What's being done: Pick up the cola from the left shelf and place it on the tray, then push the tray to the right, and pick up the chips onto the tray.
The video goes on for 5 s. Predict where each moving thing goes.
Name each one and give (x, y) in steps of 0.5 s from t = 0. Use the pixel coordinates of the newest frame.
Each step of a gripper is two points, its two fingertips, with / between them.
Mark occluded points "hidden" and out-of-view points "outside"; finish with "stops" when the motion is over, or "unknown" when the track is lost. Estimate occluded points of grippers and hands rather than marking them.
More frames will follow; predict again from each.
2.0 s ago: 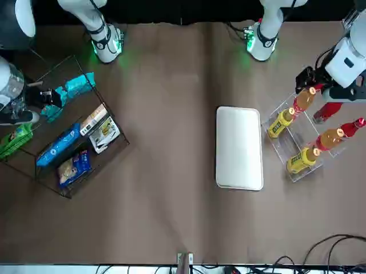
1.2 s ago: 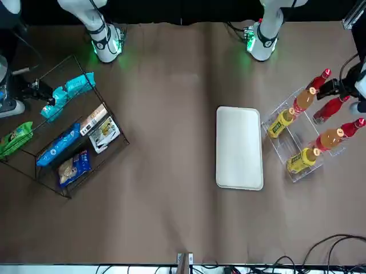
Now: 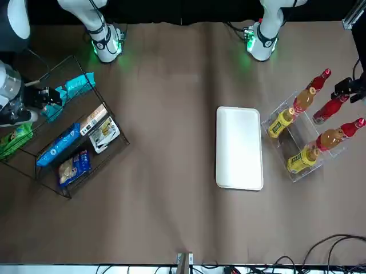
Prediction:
red cola bottle: (329, 110) (329, 110) (331, 108) (333, 106) (335, 103) (315, 110) (272, 123) (251, 138) (240, 144) stops
teal chips packet: (55, 104) (54, 103) (48, 98) (42, 94) (41, 91) (50, 90) (61, 89) (82, 94) (101, 103) (111, 110) (118, 115)
left gripper: (62, 105)/(60, 95) (61, 105)/(60, 100) (54, 101)/(53, 96) (46, 96)/(46, 91) (44, 93)/(44, 88) (53, 93)/(53, 88) (65, 92)/(65, 87) (85, 96)/(85, 91) (104, 105)/(105, 100) (114, 111)/(114, 106) (121, 115)/(122, 110)
right gripper: (335, 89)/(334, 98) (339, 92)/(339, 99) (342, 90)/(343, 97) (344, 89)/(346, 95) (347, 86)/(349, 91) (323, 93)/(325, 99) (274, 109)/(276, 115) (250, 130)/(252, 136) (242, 139)/(243, 146) (247, 142)/(248, 149) (253, 144)/(254, 150)

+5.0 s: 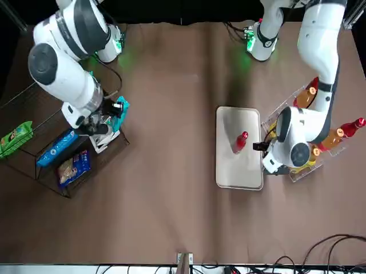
red cola bottle: (240, 143) (240, 143) (240, 143) (239, 144) (226, 143) (201, 139) (185, 136) (180, 134) stops
white rectangular tray: (239, 148) (239, 148) (239, 148) (238, 149) (226, 148) (202, 144) (186, 142) (182, 140) stops
teal chips packet: (118, 115) (129, 121) (136, 127) (134, 128) (137, 136) (150, 138) (159, 140) (162, 144) stops
left gripper: (121, 115)/(122, 110) (133, 121)/(134, 116) (140, 126)/(141, 122) (138, 127)/(140, 123) (141, 135)/(143, 131) (153, 138)/(155, 134) (162, 140)/(163, 135) (164, 144)/(166, 138) (155, 145)/(157, 138) (130, 144)/(130, 136) (104, 142)/(103, 133)
right gripper: (253, 144)/(254, 150) (252, 146)/(253, 151) (253, 146)/(253, 152) (253, 147)/(253, 151) (241, 144)/(241, 149) (216, 140)/(217, 144) (207, 140)/(208, 145) (215, 147)/(216, 152) (232, 141)/(234, 148) (263, 118)/(264, 126) (293, 95)/(295, 105)

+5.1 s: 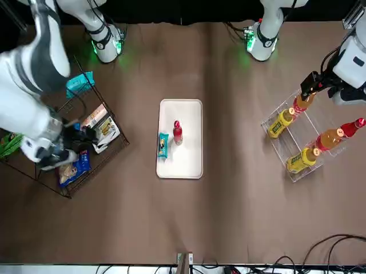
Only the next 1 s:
left gripper: (97, 142)/(95, 132) (67, 124)/(64, 113) (49, 121)/(47, 111)

